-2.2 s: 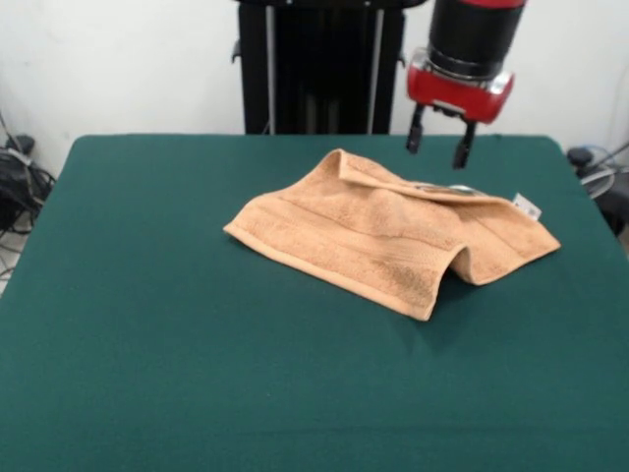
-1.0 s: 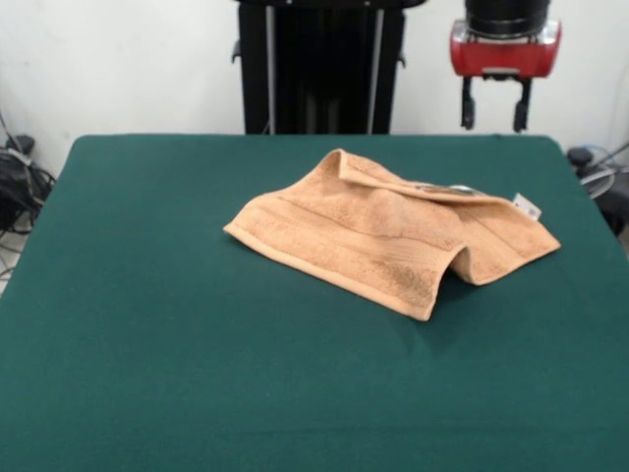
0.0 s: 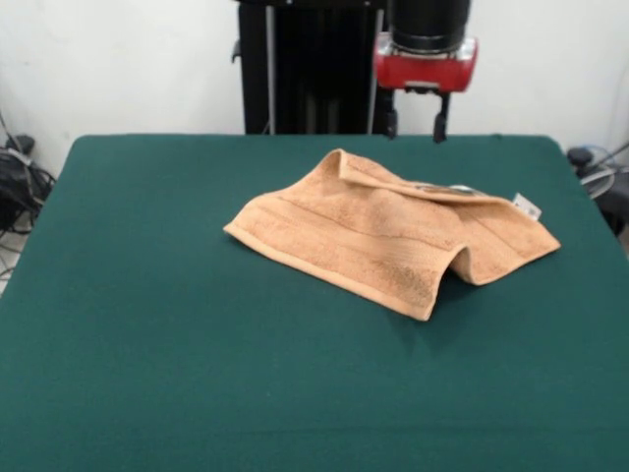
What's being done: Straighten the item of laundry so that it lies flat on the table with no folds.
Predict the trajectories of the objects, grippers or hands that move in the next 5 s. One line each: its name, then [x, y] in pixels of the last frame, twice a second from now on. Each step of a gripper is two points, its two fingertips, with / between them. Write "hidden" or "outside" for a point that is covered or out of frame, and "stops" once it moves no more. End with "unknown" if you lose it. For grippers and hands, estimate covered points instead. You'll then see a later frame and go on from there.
gripper: [439, 138]/[403, 136] [400, 146]/[366, 143] [381, 152]/[348, 149] [387, 157]/[355, 156] [390, 164]/[359, 164] [381, 167]/[350, 168] [378, 170]/[347, 171] [380, 169]/[348, 171] [374, 170]/[341, 171] [357, 168]/[324, 169] [351, 168]/[319, 170]

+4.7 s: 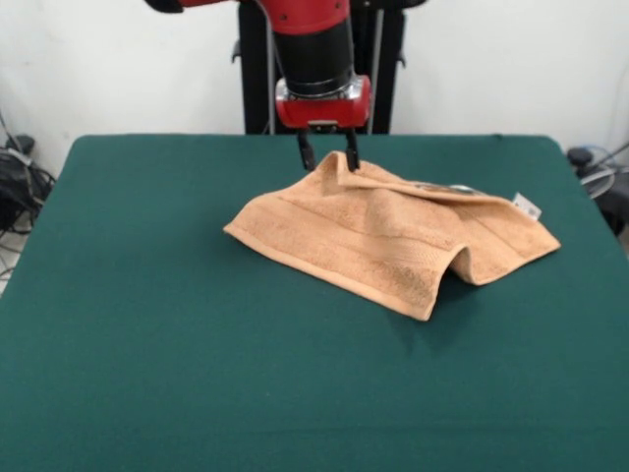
orange towel: [392, 231] [392, 231] [392, 231] [392, 231] [392, 231] [392, 231] [392, 231] [392, 230] [390, 223] [387, 208] [387, 202]
gripper: [352, 168]/[320, 169] [353, 169]/[321, 171] [360, 170]/[330, 173] [370, 170]/[339, 173] [377, 170]/[346, 173] [376, 171]/[368, 172] [375, 171]/[375, 171] [376, 170]/[376, 170] [385, 143]/[385, 143] [390, 105]/[390, 105] [393, 91]/[393, 91]

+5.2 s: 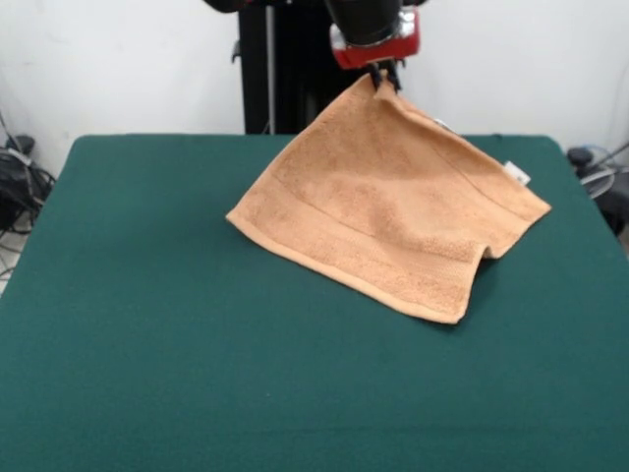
orange towel: [386, 201] [386, 200] [377, 200] [377, 207] stops
gripper: [393, 91]/[393, 91] [391, 88]/[391, 88] [366, 88]/[366, 88] [368, 103]/[368, 103] [370, 116]/[370, 116] [369, 116]/[369, 116] [377, 118]/[365, 125] [380, 119]/[356, 133] [376, 116]/[351, 130] [356, 63]/[329, 75] [332, 12]/[303, 23]

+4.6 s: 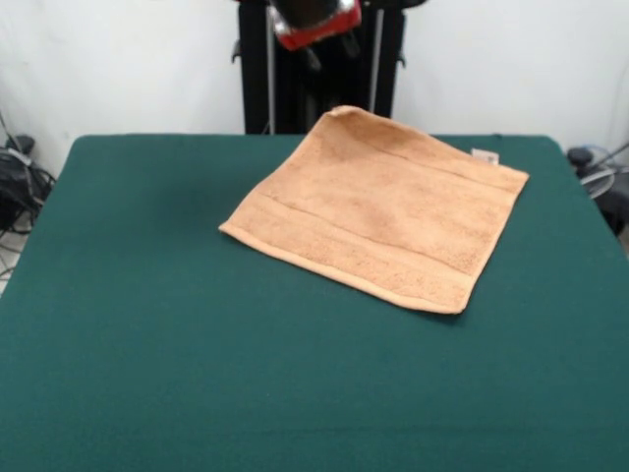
gripper: [351, 52]/[324, 64] [331, 11]/[302, 22] [345, 41]/[316, 52] [396, 97]/[368, 108] [395, 104]/[367, 114] [364, 102]/[337, 108] [353, 105]/[326, 111] [351, 112]/[324, 117] [368, 118]/[342, 124] [383, 123]/[357, 130] [385, 124]/[359, 130]

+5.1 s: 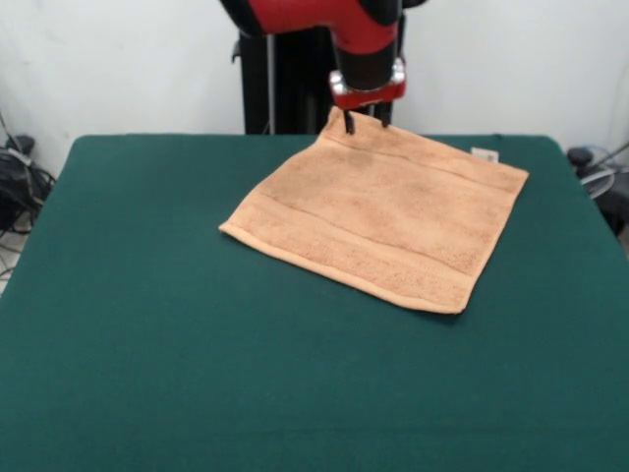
gripper: [385, 124]/[359, 130] [383, 125]/[357, 131] [382, 125]/[356, 131] [381, 125]/[355, 131] [381, 124]/[355, 131] [373, 124]/[347, 129] [360, 118]/[333, 123] [365, 119]/[339, 124] [373, 116]/[348, 122] [375, 119]/[351, 125] [372, 126]/[348, 133]

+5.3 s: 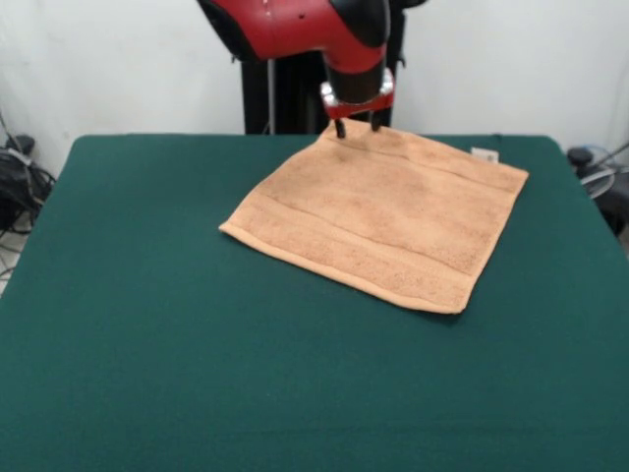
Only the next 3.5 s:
gripper: [374, 127]/[350, 134] [374, 130]/[350, 137] [374, 130]/[350, 137] [374, 130]/[350, 137] [370, 133]/[343, 138] [370, 126]/[341, 129] [348, 116]/[316, 117] [329, 112]/[295, 111]

